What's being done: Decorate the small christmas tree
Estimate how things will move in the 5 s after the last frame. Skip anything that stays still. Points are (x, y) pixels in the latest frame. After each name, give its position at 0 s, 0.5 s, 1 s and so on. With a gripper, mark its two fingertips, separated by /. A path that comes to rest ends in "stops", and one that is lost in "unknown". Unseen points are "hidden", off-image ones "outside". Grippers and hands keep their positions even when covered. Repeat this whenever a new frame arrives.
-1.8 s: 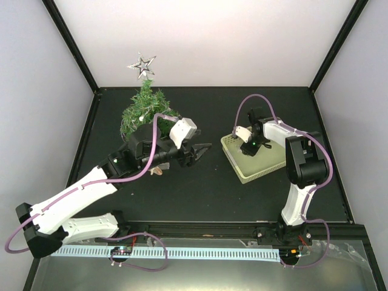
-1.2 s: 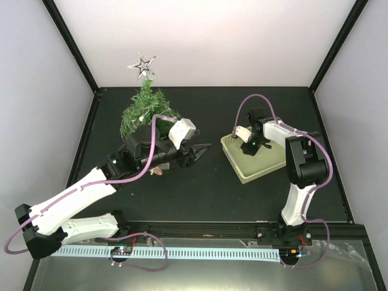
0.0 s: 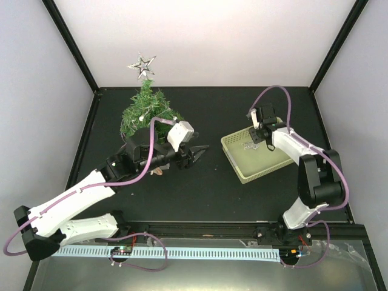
silver Merry Christmas ornament: (250, 145) (250, 145) (250, 145) (250, 145) (250, 145) (247, 142) (245, 142) (244, 143) stops
robot's left gripper: (197, 134)/(207, 147) (215, 138)/(223, 147) (231, 135)/(239, 144) (232, 136)/(241, 144) (231, 141)/(237, 148) (232, 147)/(237, 153) (229, 134)/(238, 143) (229, 139)/(235, 145) (233, 148)/(235, 150) (228, 132)/(235, 138) (225, 135)/(229, 140)
robot's right gripper: (256, 133)/(264, 129) (249, 131)/(260, 134) (251, 141)/(260, 148) (255, 142)/(262, 151) (251, 137)/(257, 146) (248, 127)/(253, 135) (253, 135)/(259, 144) (250, 140)/(257, 148) (244, 136)/(250, 144) stops

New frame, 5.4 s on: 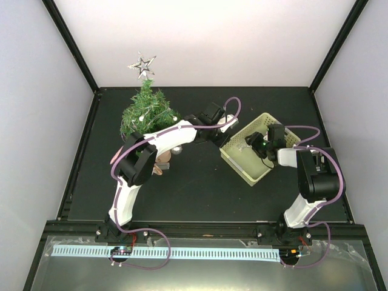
silver Merry Christmas ornament: (244, 146) (244, 146) (244, 142) (243, 138) (243, 136) (240, 145) (238, 151) stops
robot's right gripper: (246, 138)/(253, 146) (244, 135)/(250, 143) (242, 130)/(247, 138) (240, 132)/(244, 139) (242, 132)/(245, 139) (243, 143)/(246, 150) (245, 142)/(251, 148) (241, 147)/(246, 153) (237, 146)/(242, 152) (237, 144)/(241, 151) (235, 144)/(239, 149)

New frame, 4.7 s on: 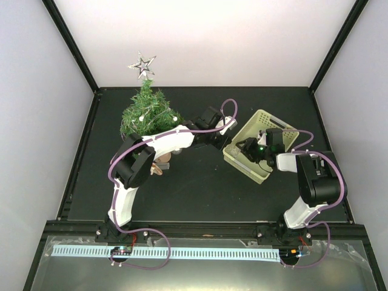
silver Merry Christmas ornament: (235, 150) (235, 150) (236, 150) (236, 150) (244, 141) (239, 137) (215, 148) (203, 168) (200, 176) (196, 173) (183, 155)
robot's left gripper: (230, 142)/(230, 142) (230, 143)/(230, 143) (230, 143)/(230, 143) (230, 143)/(230, 143) (227, 139)/(232, 143) (224, 124)/(230, 133) (196, 132)/(201, 146) (188, 158)/(190, 166) (193, 170)/(193, 173) (191, 174)/(191, 174) (168, 152)/(168, 152)
robot's right gripper: (236, 144)/(240, 150) (234, 145)/(238, 150) (238, 151)/(240, 153) (239, 151)/(239, 151) (249, 142)/(249, 142) (251, 129)/(251, 129) (216, 149)/(216, 149) (208, 168)/(208, 168) (203, 172)/(203, 172) (202, 172)/(202, 162) (211, 150)/(218, 139)

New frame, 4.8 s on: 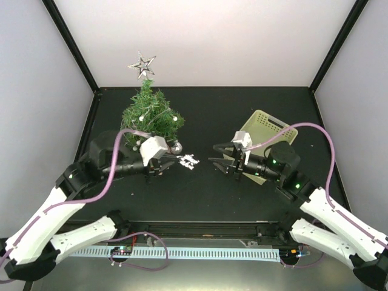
silver Merry Christmas ornament: (188, 161) (173, 144) (171, 142) (170, 140) (167, 137) (164, 133) (161, 129) (159, 127) (161, 128) stops
robot's left gripper: (178, 159)/(178, 159) (161, 146)/(161, 146) (152, 140)/(152, 140) (156, 142)/(156, 142) (155, 140)/(156, 143) (144, 138)/(155, 145) (135, 139)/(149, 146) (133, 139)/(147, 146) (135, 140)/(149, 148) stops
robot's right gripper: (209, 160)/(214, 147) (201, 143)/(203, 132) (191, 150)/(189, 141) (188, 144)/(186, 138) (185, 142)/(185, 142) (184, 124)/(184, 124) (176, 123)/(176, 123) (172, 123)/(172, 123) (173, 124)/(173, 124) (175, 124)/(175, 124) (175, 123)/(175, 120)

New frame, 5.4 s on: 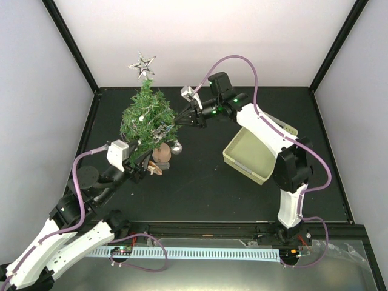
robot's left gripper: (138, 141)/(152, 149) (149, 144)/(160, 149) (151, 147)/(157, 145) (151, 144)/(153, 141) (154, 141)/(156, 139) (154, 141)/(156, 138) (153, 142)/(156, 138) (153, 141)/(156, 138) (155, 139)/(156, 137) (159, 136)/(159, 136) (154, 136)/(154, 136)
robot's right gripper: (176, 122)/(176, 121) (181, 120)/(182, 116) (185, 118)/(186, 112) (187, 117)/(189, 111) stops

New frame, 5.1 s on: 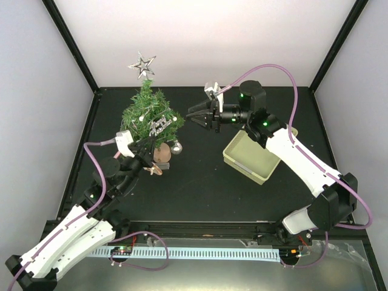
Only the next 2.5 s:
robot's left gripper: (153, 136)/(153, 136) (155, 138)/(155, 138) (153, 139)/(156, 139) (150, 140)/(155, 139) (147, 140)/(154, 140) (136, 141)/(149, 140)

